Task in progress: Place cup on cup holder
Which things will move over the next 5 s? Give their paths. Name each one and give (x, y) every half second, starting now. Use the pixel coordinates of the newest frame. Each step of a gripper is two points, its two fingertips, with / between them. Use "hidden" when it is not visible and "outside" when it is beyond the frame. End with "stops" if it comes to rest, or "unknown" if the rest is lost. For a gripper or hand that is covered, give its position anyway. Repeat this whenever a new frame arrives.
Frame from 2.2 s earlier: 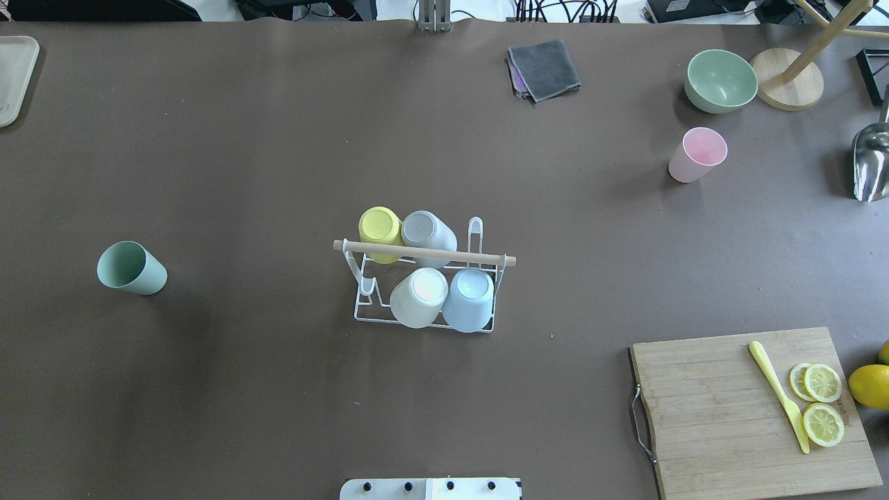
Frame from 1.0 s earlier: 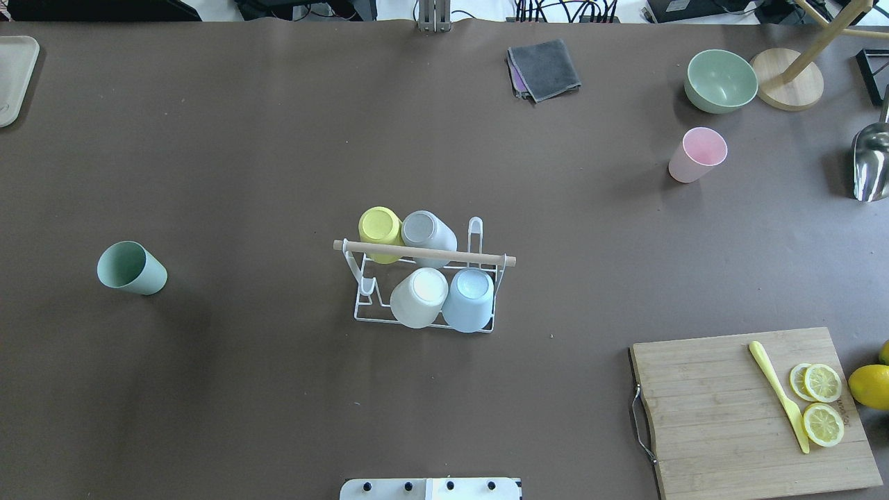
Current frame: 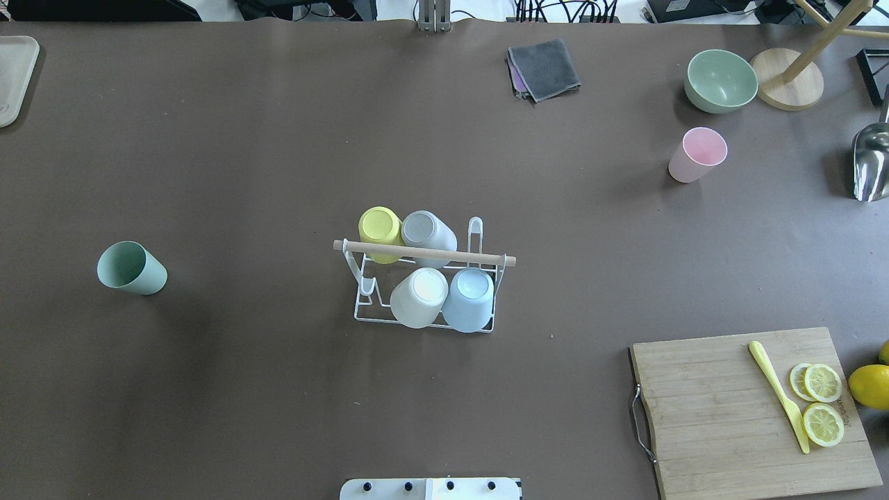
robot's left gripper: outside outside outside outside outside (1, 159)/(60, 169) (93, 206)/(145, 225) (111, 216)/(156, 240) (119, 215)/(160, 240) (116, 216)/(157, 244) (122, 225)/(163, 253)
robot's right gripper: outside outside outside outside outside (851, 123)/outside (746, 85)/(798, 75) (676, 96)/(722, 84) (657, 106)/(700, 92) (647, 107)/(687, 90) (638, 127)/(676, 109)

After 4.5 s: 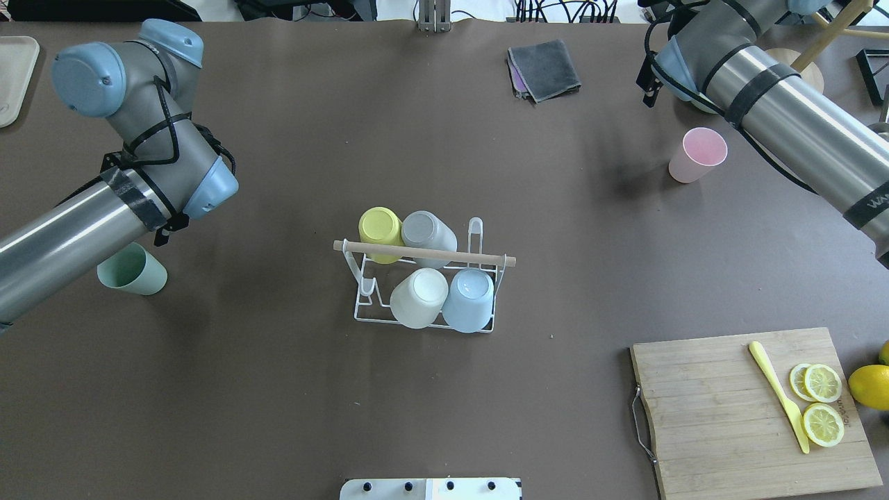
robot's left gripper: (116, 217)/(157, 244) (124, 225)/(164, 254) (132, 230)/(169, 263) (119, 244)/(154, 278) (114, 254)/(148, 289) (111, 259)/(146, 294) (107, 255)/(139, 292) (104, 252)/(136, 290) (101, 257)/(132, 294) (96, 262)/(127, 300) (92, 267)/(120, 302)
robot's right gripper: (646, 108)/(686, 92) (638, 129)/(676, 111) (641, 140)/(676, 117) (642, 156)/(674, 131) (651, 162)/(681, 135) (654, 173)/(684, 145) (654, 176)/(683, 147) (661, 178)/(688, 150) (670, 180)/(695, 151) stops

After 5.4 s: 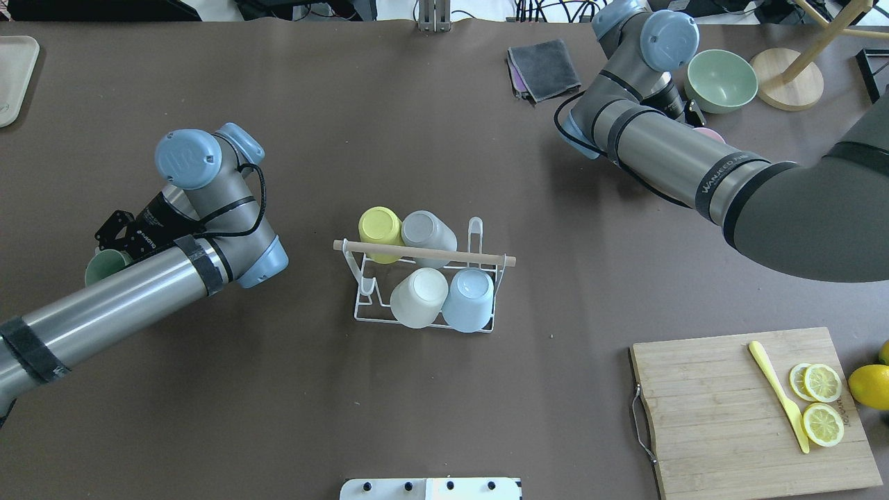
mint green cup: (121, 275) (117, 273) (106, 257) hidden (164, 212) (192, 219) (226, 222) (276, 275) (305, 306) (326, 307) (343, 297)
pink cup: (697, 154) (696, 154) (697, 142) (697, 104) hidden hidden hidden (603, 75) (579, 77) (543, 89) (514, 117)
robot's left gripper: (90, 270)/(117, 303) (90, 275)/(112, 301) (74, 249)/(96, 276) (112, 213)/(138, 237) (145, 224)/(173, 247) (194, 216)/(220, 240) (234, 208)/(262, 237) (279, 255)/(311, 287) (309, 284)/(344, 315) (335, 283)/(371, 312) (340, 275)/(376, 300)
robot's right gripper: (674, 187)/(700, 157) (678, 186)/(700, 160) (683, 171)/(700, 148) (671, 114)/(690, 91) (662, 51)/(685, 27) (649, 56)/(675, 31) (613, 85)/(640, 62) (577, 86)/(604, 64) (541, 84)/(569, 64) (512, 85)/(540, 66) (487, 121)/(512, 99)

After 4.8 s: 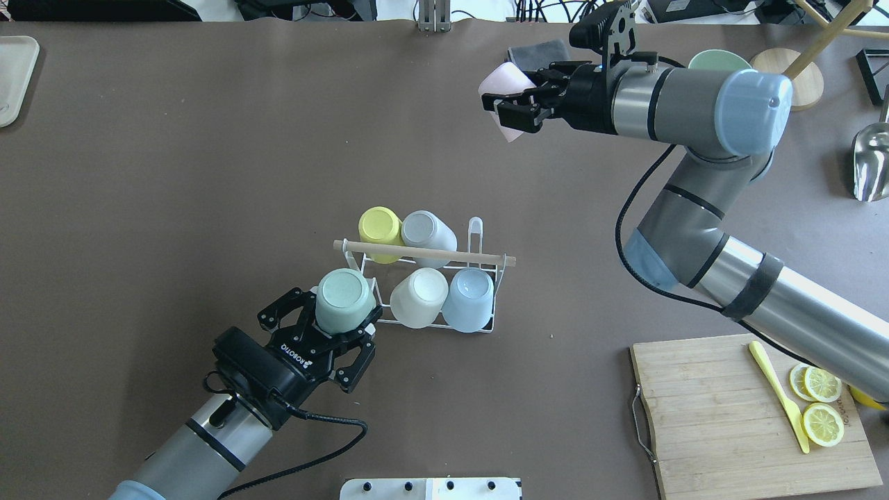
mint green cup: (343, 301) (342, 288) (348, 280) (356, 276) (358, 276) (359, 279) (362, 287) (365, 296) stops
pink cup: (513, 101) (518, 146) (511, 157) (494, 152) (481, 170) (471, 193) (469, 200) (466, 207) (466, 215) stops
robot's left gripper: (343, 281)/(379, 307) (337, 266)/(374, 289) (347, 260)/(384, 281) (354, 257)/(390, 277) (354, 257)/(390, 277) (350, 259)/(392, 282) (344, 261)/(395, 288) (342, 261)/(393, 289) (305, 282)/(357, 314) (279, 274)/(324, 315) (220, 216)/(261, 253)
robot's right gripper: (486, 101)/(513, 81) (496, 157)/(515, 132) (483, 157)/(500, 130) (459, 155)/(476, 128) (452, 192)/(462, 161) (447, 194)/(457, 164) (439, 195)/(450, 166) (437, 208)/(446, 179) (445, 221)/(453, 190) (449, 224)/(456, 194) (451, 226)/(458, 195)

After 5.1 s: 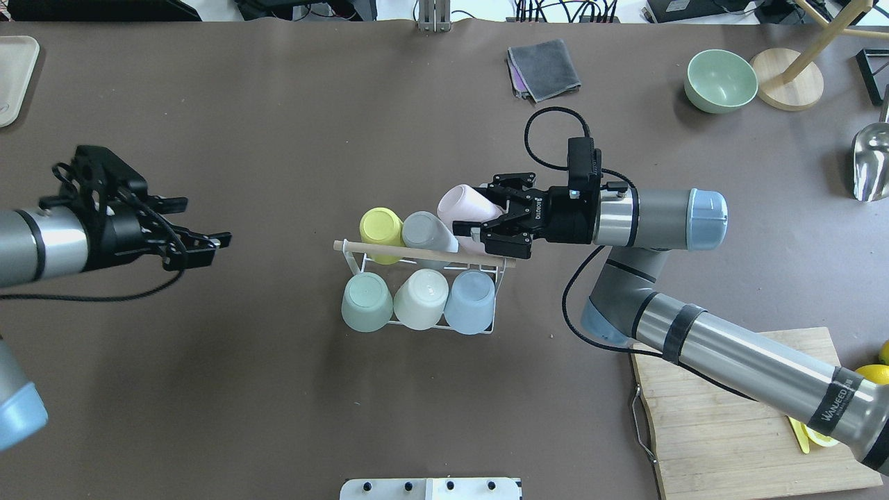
pink cup: (471, 219) (471, 219) (475, 225) (477, 240) stops
robot's left gripper: (195, 206)/(236, 240) (7, 185)/(61, 194) outside outside outside outside outside outside outside stops
robot's right gripper: (451, 226)/(458, 195) (451, 226)/(458, 196) (457, 224)/(465, 187) (466, 210)/(475, 168) (483, 126)/(503, 90) (499, 68)/(535, 43) (555, 103)/(600, 86) (638, 143)/(692, 133) (752, 155)/(815, 155) (874, 176)/outside outside

